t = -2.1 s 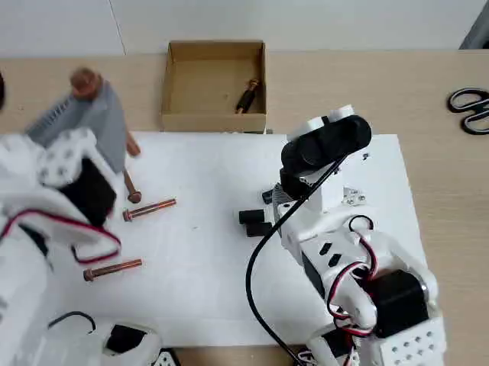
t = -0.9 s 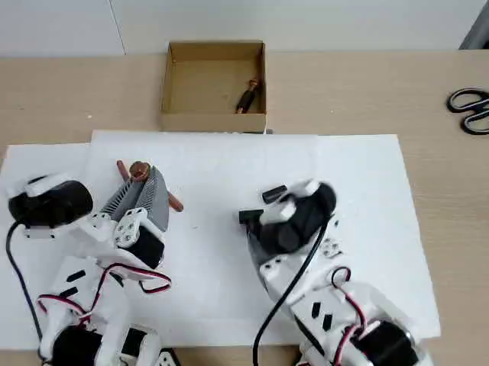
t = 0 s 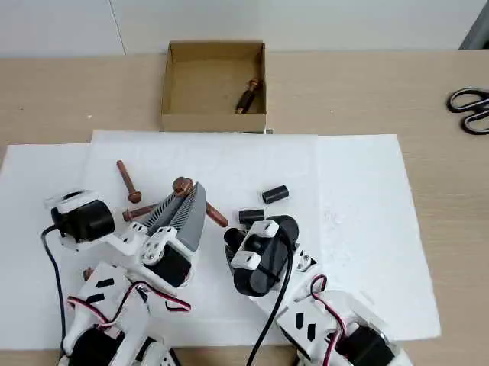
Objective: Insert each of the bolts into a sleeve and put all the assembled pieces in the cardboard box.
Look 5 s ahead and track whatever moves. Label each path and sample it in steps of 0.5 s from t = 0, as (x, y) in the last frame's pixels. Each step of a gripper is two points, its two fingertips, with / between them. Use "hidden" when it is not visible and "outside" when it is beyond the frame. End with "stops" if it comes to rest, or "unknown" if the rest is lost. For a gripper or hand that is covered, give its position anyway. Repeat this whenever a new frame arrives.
copper bolt: (202, 204) (212, 215) (219, 225) (228, 237) (232, 237) (235, 238) (245, 236) (260, 201) (267, 125) (248, 75) hidden
black sleeve: (236, 240) (237, 240) (237, 241) (236, 241) (235, 239) (236, 240) (242, 239) (259, 205) (266, 130) (243, 70) (232, 59)
left gripper: (180, 191)/(198, 183) (192, 201)/(210, 194) (200, 211)/(219, 206) (210, 225)/(231, 223) (214, 226)/(243, 229) (205, 217)/(237, 223) (173, 203)/(194, 209) (137, 195)/(143, 195) stops
right gripper: (229, 247)/(246, 236) (229, 247)/(246, 236) (229, 247)/(246, 236) (229, 248)/(245, 237) (228, 247)/(244, 236) (229, 248)/(245, 236) (234, 245)/(251, 234) (249, 210)/(268, 201) (255, 134)/(275, 126) (234, 75)/(252, 69) (225, 64)/(242, 58)

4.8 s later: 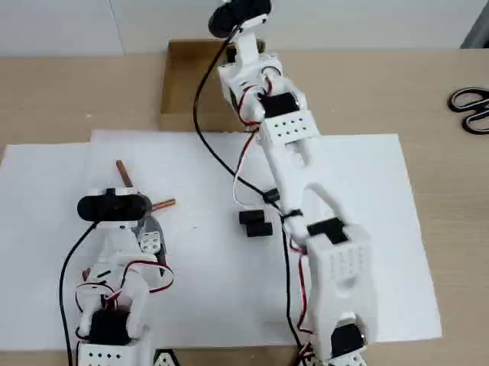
black sleeve: (234, 58) (228, 61) hidden hidden (241, 90) hidden hidden (241, 91) stops
right gripper: (227, 63)/(244, 57) (222, 66)/(239, 60) (227, 85)/(252, 78) (238, 96)/(265, 89) (246, 118)/(270, 109) (250, 157)/(269, 144) (250, 192)/(264, 174) (250, 219)/(260, 197) (252, 230)/(259, 208) (252, 235)/(259, 214) (252, 238)/(258, 218)

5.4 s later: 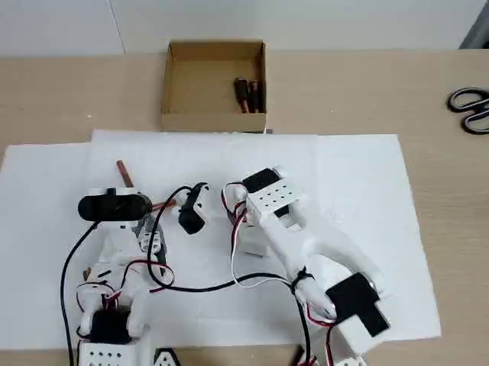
left gripper: (138, 194)/(144, 194) (138, 194)/(144, 194) (138, 194)/(144, 194) (135, 194)/(141, 194) (109, 200)/(115, 200) (76, 217)/(83, 216) (53, 192)/(62, 184) (72, 203)/(82, 185) (87, 210)/(97, 187) (96, 212)/(106, 188) (118, 217)/(126, 193)
right gripper: (253, 239)/(257, 223) (252, 233)/(256, 218) (254, 225)/(259, 210) (319, 190)/(334, 181) (359, 224)/(377, 220) (372, 233)/(390, 233) (372, 233)/(390, 233) (370, 236)/(388, 236) stops

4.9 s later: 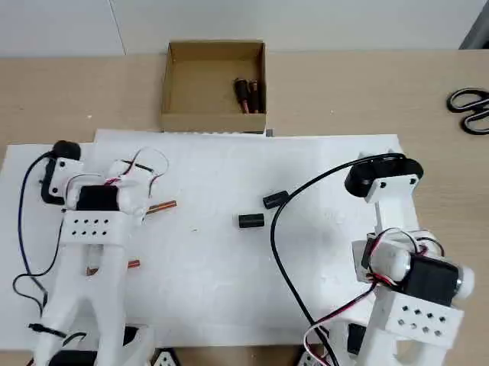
left gripper: (117, 216)/(125, 191) (120, 222)/(128, 199) (124, 228)/(132, 206) (130, 229)/(138, 208) (126, 227)/(132, 208) (128, 227)/(134, 208) (130, 227)/(136, 208) (130, 226)/(137, 207) (131, 223)/(138, 207) (133, 219)/(137, 208) (134, 215)/(138, 207)

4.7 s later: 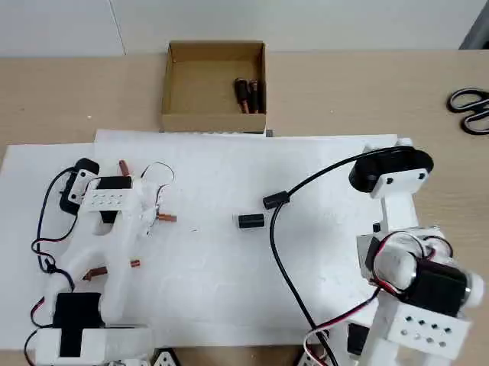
copper bolt: (150, 215) (149, 217) (147, 222) (141, 228) (139, 230) (143, 234) (144, 233) (145, 231) (143, 219) (137, 188) (131, 171)
left gripper: (134, 217)/(137, 208) (135, 214)/(140, 207) (137, 215)/(145, 210) (139, 217)/(148, 218) (140, 220)/(149, 224) (144, 225)/(152, 230) (144, 225)/(153, 230) (145, 222)/(154, 226) (143, 209)/(152, 214) (137, 180)/(146, 186) (129, 164)/(139, 167)

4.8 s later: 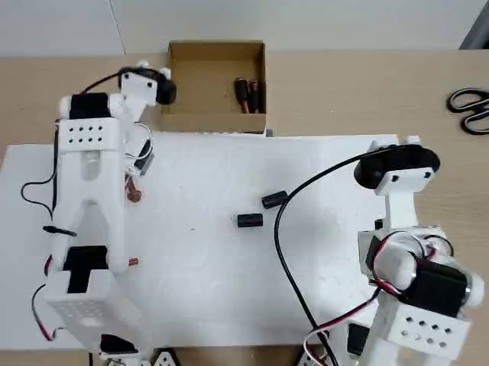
black sleeve: (383, 228) (364, 230) (346, 233) (297, 237) (247, 241) (224, 245) (222, 246) (221, 247) (223, 249) (226, 250) (237, 235)
copper bolt: (133, 169) (128, 175) (123, 180) (148, 197) (174, 214) (193, 225) (200, 227) (207, 231) (216, 239) (226, 247) (240, 233)
left gripper: (134, 162)/(143, 169) (123, 165)/(133, 166) (112, 169)/(123, 163) (133, 185)/(147, 178) (155, 202)/(171, 193) (172, 211)/(190, 203) (181, 214)/(198, 206) (188, 217)/(206, 212) (193, 221)/(215, 227) (197, 225)/(225, 242) (178, 229)/(204, 240)
right gripper: (374, 228)/(393, 228) (355, 230)/(374, 229) (335, 232)/(356, 230) (287, 240)/(306, 234) (238, 248)/(257, 238) (217, 253)/(233, 241) (214, 253)/(231, 242) (212, 254)/(229, 243) (215, 255)/(232, 243) (219, 255)/(235, 244) (228, 241)/(246, 230)

